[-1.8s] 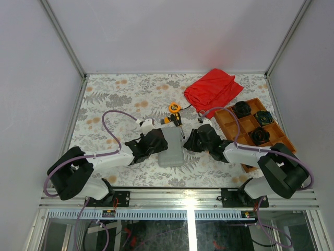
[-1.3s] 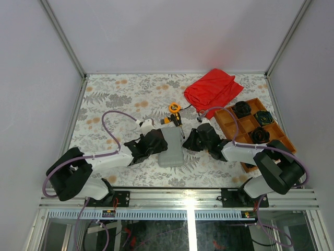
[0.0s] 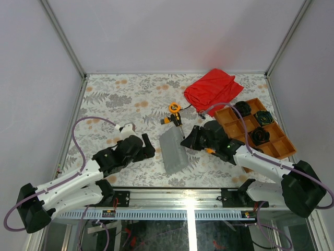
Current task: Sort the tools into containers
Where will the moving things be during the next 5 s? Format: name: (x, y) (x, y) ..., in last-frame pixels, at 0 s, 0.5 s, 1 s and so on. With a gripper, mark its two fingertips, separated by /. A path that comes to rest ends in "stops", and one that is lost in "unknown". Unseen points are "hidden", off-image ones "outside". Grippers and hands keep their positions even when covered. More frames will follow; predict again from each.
grey plastic tool case: (174, 150) (168, 153) (167, 153) (162, 154) (164, 155) (165, 156) (164, 156) (157, 155) stops
robot's left gripper: (138, 153)/(154, 149) (138, 154)/(155, 149) (138, 153)/(154, 148) (135, 152)/(152, 148) (135, 155)/(151, 151) (135, 158)/(151, 153) (137, 160)/(153, 156) (137, 163)/(153, 159) (137, 162)/(153, 158) (138, 150)/(155, 146) (126, 148)/(143, 139)
robot's right gripper: (181, 143)/(182, 143) (173, 146)/(174, 146) (172, 145)/(173, 145) (174, 142)/(174, 142) (186, 143)/(192, 145) (193, 151)/(200, 151) (187, 158)/(195, 157) (172, 153)/(179, 152) (185, 147)/(198, 146) (194, 151)/(208, 149) (202, 148)/(215, 149)

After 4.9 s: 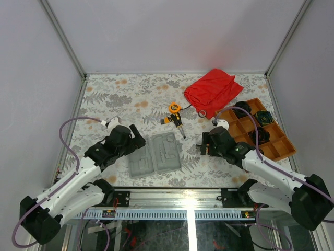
orange-handled pliers: (213, 148) (213, 148) (214, 148) (214, 148) (210, 151) (196, 153) (183, 163) (179, 163) (175, 164) (169, 164) (162, 163)
robot's left gripper: (128, 148)/(144, 140) (127, 149)/(144, 141) (128, 142)/(146, 137) (128, 142)/(146, 138) (128, 142)/(146, 138) (130, 142)/(147, 138) (138, 144)/(153, 142) (157, 153)/(172, 153) (166, 155)/(171, 154) (165, 155)/(166, 155) (155, 157)/(157, 157)
robot's right gripper: (201, 149)/(214, 149) (202, 147)/(216, 147) (203, 150)/(217, 149) (206, 149)/(212, 148) (204, 152)/(205, 151) (189, 153)/(190, 151) (178, 166)/(178, 163) (176, 171)/(174, 168) (175, 171)/(174, 169) (176, 173)/(169, 161) (178, 158)/(181, 152)

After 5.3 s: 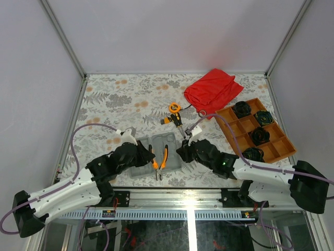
grey plastic tool case: (155, 155) (155, 155) (155, 155) (155, 155) (155, 155) (155, 155) (154, 155) (154, 155) (155, 155) (160, 155) (162, 156)
orange-handled pliers: (159, 162) (155, 160) (152, 158) (148, 156) (141, 154) (138, 152) (135, 154) (135, 155) (136, 155) (141, 154) (144, 154)
robot's left gripper: (152, 155)/(154, 155) (150, 154)/(151, 154) (145, 152)/(146, 151) (141, 150)/(143, 150) (134, 146)/(136, 146) (130, 145)/(132, 144) (128, 147)/(134, 145) (126, 147)/(133, 144) (127, 153)/(132, 150) (133, 151)/(135, 150) (138, 146)/(139, 145)
robot's right gripper: (177, 150)/(178, 149) (157, 147)/(158, 146) (167, 142)/(169, 142) (149, 150)/(150, 150) (140, 153)/(140, 153) (151, 149)/(153, 148) (152, 151)/(155, 151) (153, 154)/(158, 153) (156, 156)/(160, 154) (164, 156)/(168, 155) (166, 157)/(170, 156)

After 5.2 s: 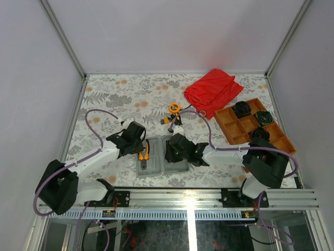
robot's right gripper: (166, 157)/(169, 156) (166, 157)/(169, 156) (165, 157)/(168, 156) (164, 157)/(168, 156) (164, 157)/(169, 156) (164, 154)/(170, 152) (153, 155)/(155, 154) (149, 151)/(151, 151) (150, 151)/(151, 151) (151, 146)/(152, 146) (148, 145)/(150, 145)

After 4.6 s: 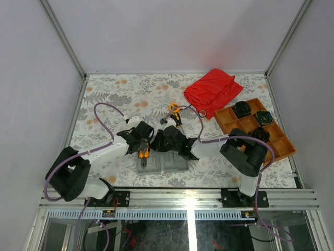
robot's left gripper: (139, 147)/(140, 147) (139, 146)/(139, 146) (137, 146)/(138, 145) (135, 145)/(136, 145) (138, 145)/(139, 145) (136, 148)/(143, 146) (136, 138)/(147, 134) (142, 127)/(153, 122) (142, 125)/(151, 119) stops
robot's right gripper: (150, 145)/(151, 145) (148, 145)/(149, 145) (146, 144)/(147, 144) (144, 144)/(146, 144) (160, 150)/(165, 150) (180, 147)/(188, 148) (185, 153)/(194, 152) (181, 157)/(190, 156) (191, 129)/(202, 129) (181, 115)/(189, 115) (177, 116)/(183, 115)

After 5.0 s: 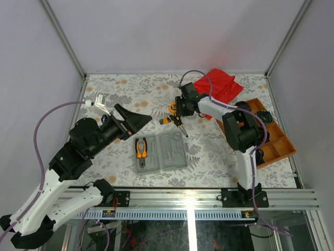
yellow and black screwdriver: (181, 123) (181, 123) (181, 123) (184, 124) (184, 130) (182, 141) (180, 147) hidden hidden hidden hidden
robot's left gripper: (142, 123)/(151, 116) (141, 122)/(150, 116) (143, 124)/(153, 118) (143, 126)/(153, 120) (139, 136)/(151, 131) (137, 141)/(150, 136) (138, 143)/(151, 139) (149, 153)/(160, 154) (160, 155)/(169, 157) (168, 161)/(171, 162) (164, 158)/(167, 159)
robot's right gripper: (177, 116)/(183, 115) (177, 116)/(182, 115) (176, 119)/(181, 118) (178, 120)/(181, 119) (189, 121)/(193, 120) (189, 134)/(192, 133) (173, 152)/(174, 148) (173, 158)/(172, 154) (171, 158)/(170, 154) (170, 158)/(168, 155) (172, 160)/(167, 148)

